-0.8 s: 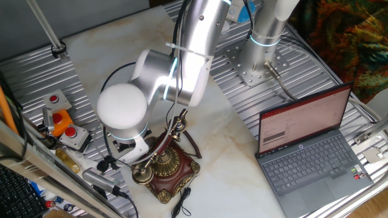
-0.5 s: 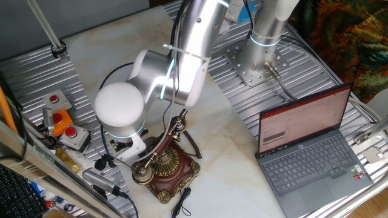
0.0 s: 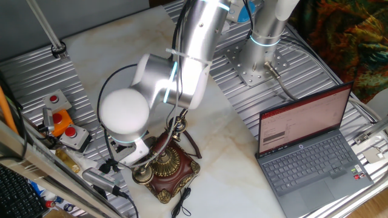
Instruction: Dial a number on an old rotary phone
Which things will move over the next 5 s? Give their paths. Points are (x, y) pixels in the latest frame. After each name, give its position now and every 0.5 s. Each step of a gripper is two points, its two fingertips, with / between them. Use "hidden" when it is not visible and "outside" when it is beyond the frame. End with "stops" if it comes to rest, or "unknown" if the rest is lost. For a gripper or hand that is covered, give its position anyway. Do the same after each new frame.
thin metal stylus: hidden hidden hidden hidden hidden (139, 124) (139, 121) (141, 113) (142, 106) (143, 101) (142, 102)
gripper: (131, 142)/(131, 142) (131, 142)/(131, 143) (131, 143)/(131, 143) (130, 139)/(130, 139) (130, 133)/(130, 133) (135, 127)/(134, 127) (138, 119)/(138, 119) (141, 107)/(141, 107) (144, 101)/(143, 101) stops

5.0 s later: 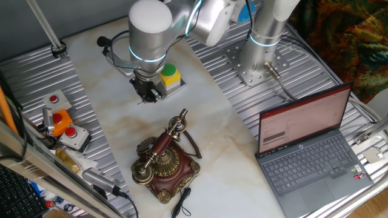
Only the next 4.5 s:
thin metal stylus: (142, 102) (142, 102) (142, 103) (142, 104) (145, 115) (147, 125) stops

